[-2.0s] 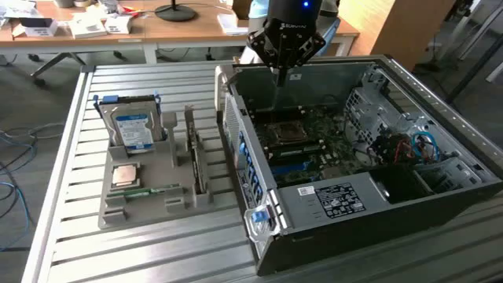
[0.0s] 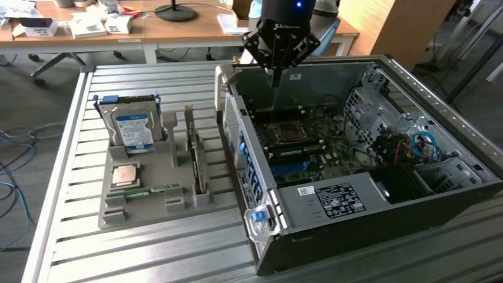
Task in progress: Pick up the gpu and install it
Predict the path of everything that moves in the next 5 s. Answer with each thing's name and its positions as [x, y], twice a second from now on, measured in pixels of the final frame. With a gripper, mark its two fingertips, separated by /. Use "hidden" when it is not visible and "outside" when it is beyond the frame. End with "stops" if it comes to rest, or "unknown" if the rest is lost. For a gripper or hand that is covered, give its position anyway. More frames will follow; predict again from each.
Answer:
gripper: [273, 83]/[272, 83] [271, 83]/[270, 84] [269, 84]/[269, 84] [267, 84]/[267, 84] [266, 84]/[265, 84] [264, 85]/[264, 85] [263, 85]/[263, 85] [262, 85]/[261, 85] stops

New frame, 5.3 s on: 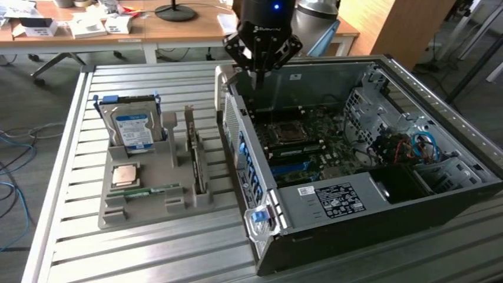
gripper: [257, 86]/[256, 86] [254, 87]/[254, 87] [252, 87]/[252, 87] [249, 87]/[249, 87] [246, 87]/[246, 87] [243, 88]/[243, 88] [240, 88]/[240, 88] [237, 88]/[237, 88] [235, 89]/[234, 89] [232, 89]/[232, 89] [229, 89]/[229, 89]

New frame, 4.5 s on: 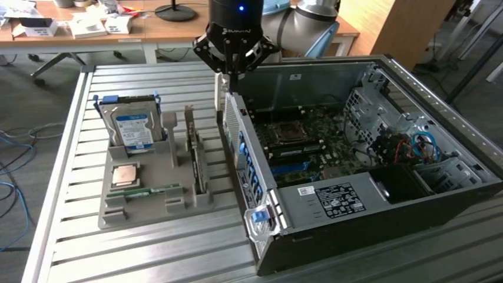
gripper: [232, 89]/[232, 89] [229, 89]/[229, 89] [227, 89]/[226, 89] [224, 90]/[223, 90] [221, 90]/[220, 90] [218, 90]/[218, 90] [217, 90]/[217, 90] [217, 91]/[216, 91] [216, 91]/[215, 91] [214, 91]/[214, 91] [210, 91]/[210, 91]

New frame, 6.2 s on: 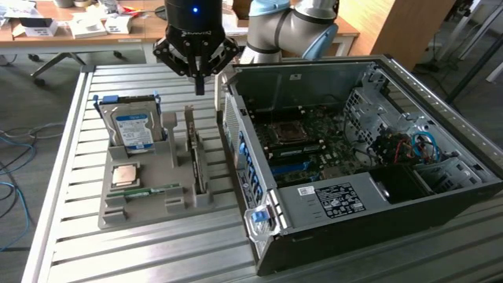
gripper: [200, 92]/[200, 92] [196, 93]/[196, 93] [193, 93]/[192, 93] [191, 93]/[191, 93] [191, 94]/[191, 94] [191, 95]/[191, 95] [191, 96]/[191, 96] [191, 98]/[191, 98] [191, 100]/[190, 100] [190, 102]/[190, 102] [189, 104]/[189, 104]

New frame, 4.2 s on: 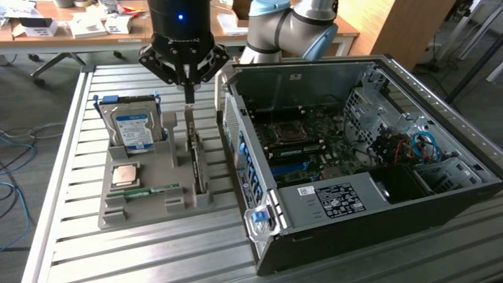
gripper: [191, 101]/[190, 101] [190, 103]/[190, 103] [189, 105]/[189, 105] [189, 106]/[188, 106] [188, 107]/[188, 107] [188, 107]/[188, 107] [188, 107]/[188, 107] [188, 107]/[188, 107] [188, 107]/[188, 107] [192, 107]/[184, 107] [196, 106]/[180, 107]

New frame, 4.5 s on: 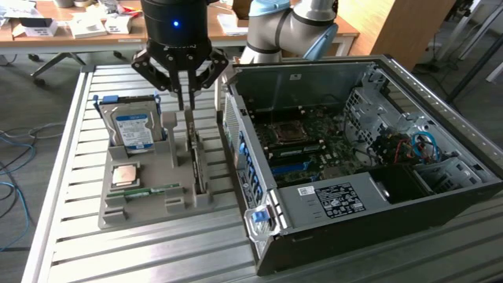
gripper: [192, 107]/[184, 107] [196, 106]/[180, 107] [196, 109]/[180, 110] [196, 113]/[181, 114] [197, 117]/[181, 118] [197, 118]/[181, 119] [197, 120]/[182, 121] stops

